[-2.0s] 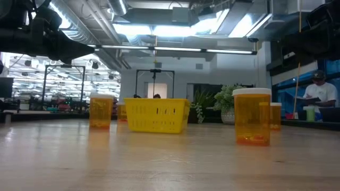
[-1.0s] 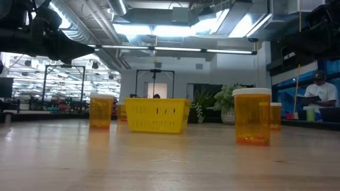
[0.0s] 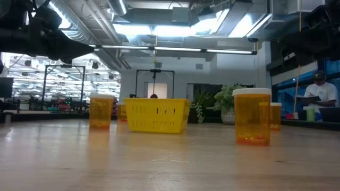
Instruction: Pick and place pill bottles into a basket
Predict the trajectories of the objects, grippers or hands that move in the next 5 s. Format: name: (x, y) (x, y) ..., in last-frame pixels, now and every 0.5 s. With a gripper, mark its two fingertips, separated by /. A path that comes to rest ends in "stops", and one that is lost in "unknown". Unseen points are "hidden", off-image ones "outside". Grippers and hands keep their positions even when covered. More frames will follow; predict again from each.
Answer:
robot's left gripper: (93, 50)/(93, 50) (90, 47)/(90, 47) (91, 36)/(91, 35) stops
robot's right gripper: (281, 39)/(280, 40) (268, 56)/(267, 57) (263, 52)/(262, 52) (272, 61)/(272, 61) (293, 75)/(293, 75) (300, 83)/(300, 83) (298, 82)/(299, 85) (302, 107)/(305, 110) (276, 114)/(282, 116) (270, 109)/(274, 109) (268, 107)/(274, 108)

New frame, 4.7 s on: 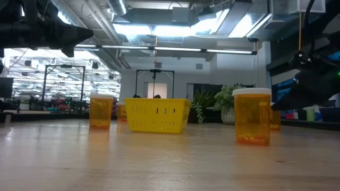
amber pill bottle with white cap: (270, 117) (270, 117) (270, 117) (269, 116) (268, 116) (267, 116) (267, 116) (267, 116) (267, 116) (266, 116) (263, 112)
robot's right gripper: (269, 108)/(274, 109) (268, 107)/(274, 108) (264, 109)/(272, 110) (263, 112)/(271, 112) (262, 111)/(268, 111) (263, 111)/(267, 111) (263, 111)/(267, 111) (262, 112)/(268, 112) (257, 111)/(264, 112) (256, 112)/(262, 112) (257, 112)/(261, 112)

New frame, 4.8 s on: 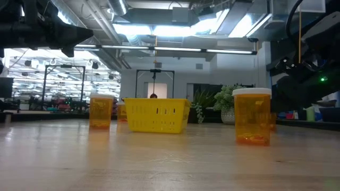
amber pill bottle with white cap: (266, 116) (260, 106) (254, 97) (247, 77) (240, 51) (238, 31) (242, 22) (229, 23) (215, 27) (193, 35) (174, 54)
robot's left gripper: (93, 34)/(92, 34) (93, 34)/(92, 34) (93, 34)/(92, 34) (93, 34)/(92, 34) (93, 34)/(92, 34) (93, 34)/(92, 34) (92, 34)/(92, 33) (87, 42)/(87, 42) (79, 35)/(79, 35) stops
robot's right gripper: (257, 111)/(261, 112) (256, 110)/(260, 110) (246, 94)/(249, 96) (235, 78)/(238, 82) (227, 51)/(228, 57) (232, 18)/(232, 27) (237, 11)/(232, 22) (226, 15)/(223, 25) (210, 19)/(209, 29) (186, 29)/(187, 38) (165, 45)/(169, 51)

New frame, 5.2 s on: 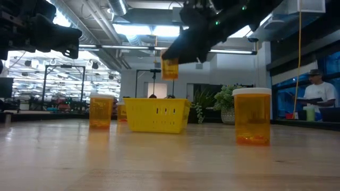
amber pill bottle with white cap: (169, 64) (167, 81) (174, 89) (174, 99) (177, 101) (179, 104) (179, 104) (179, 106) (177, 111) stops
robot's right gripper: (162, 59)/(166, 64) (159, 75)/(164, 79) (166, 81)/(170, 84) (165, 93)/(170, 95) (168, 94)/(172, 96) (171, 99)/(175, 100) (171, 99)/(175, 101) (171, 99)/(174, 101) (171, 100)/(175, 102) (172, 101)/(175, 103) (173, 89)/(176, 91)

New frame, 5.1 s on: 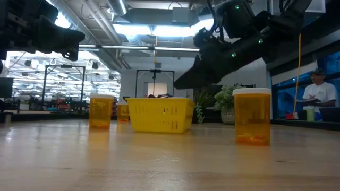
robot's left gripper: (84, 37)/(83, 36) (84, 37)/(83, 36) (83, 38)/(83, 38) (82, 44)/(82, 43) (83, 41)/(83, 41) (83, 40)/(83, 40) (83, 41)/(83, 41) (73, 39)/(72, 39) (70, 37)/(69, 37) (71, 38)/(70, 37) (76, 41)/(74, 40)
robot's right gripper: (172, 84)/(175, 87) (188, 45)/(189, 52) (208, 42)/(206, 45) (223, 49)/(223, 49) (227, 56)/(227, 56) (251, 33)/(251, 33) (315, 4)/(315, 4) outside (308, 73)/(303, 77) (316, 68)/(299, 82) (310, 88)/(294, 97)

